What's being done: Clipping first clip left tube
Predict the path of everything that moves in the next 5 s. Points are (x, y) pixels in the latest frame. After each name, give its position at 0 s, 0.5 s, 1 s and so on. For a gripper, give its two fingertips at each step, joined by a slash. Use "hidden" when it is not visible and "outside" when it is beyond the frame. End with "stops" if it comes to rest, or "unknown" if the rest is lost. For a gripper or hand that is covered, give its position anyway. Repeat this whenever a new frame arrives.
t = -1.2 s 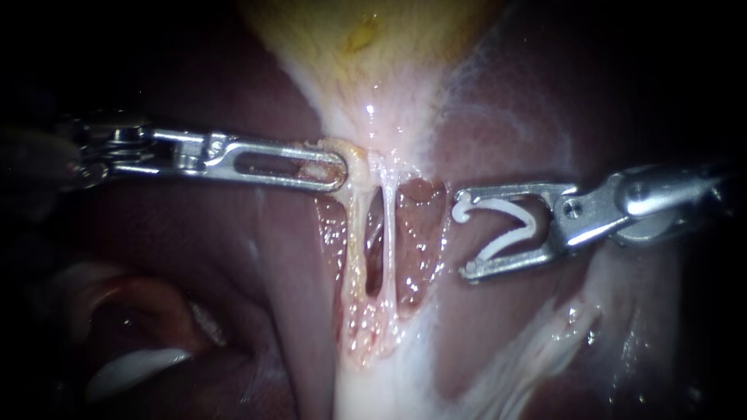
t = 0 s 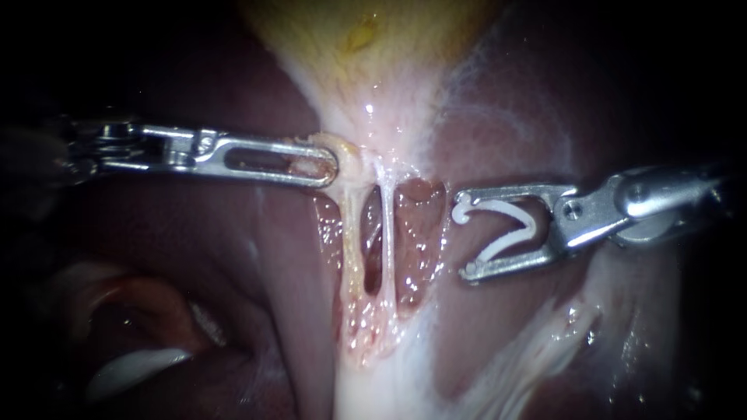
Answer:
white surgical clip: (498, 228) (496, 229) (494, 230) (452, 245) (403, 258) (370, 266) (342, 282) (322, 294) (314, 297) stops
yellowish tissue tube: (351, 229) (337, 224) (323, 219) stops
left gripper: (337, 168)/(335, 173) (317, 157)/(315, 163) (296, 147)/(294, 153) (298, 149)/(295, 155) (299, 152)/(296, 157) (302, 155)/(299, 159) stops
right gripper: (455, 196)/(462, 275) (453, 197)/(459, 277) (451, 198)/(456, 278) (413, 217)/(417, 289) (365, 230)/(366, 302) (334, 238)/(333, 309) (308, 255)/(307, 324) (287, 271)/(287, 337) (278, 279)/(276, 339) (279, 283)/(275, 335) (281, 289)/(278, 325)

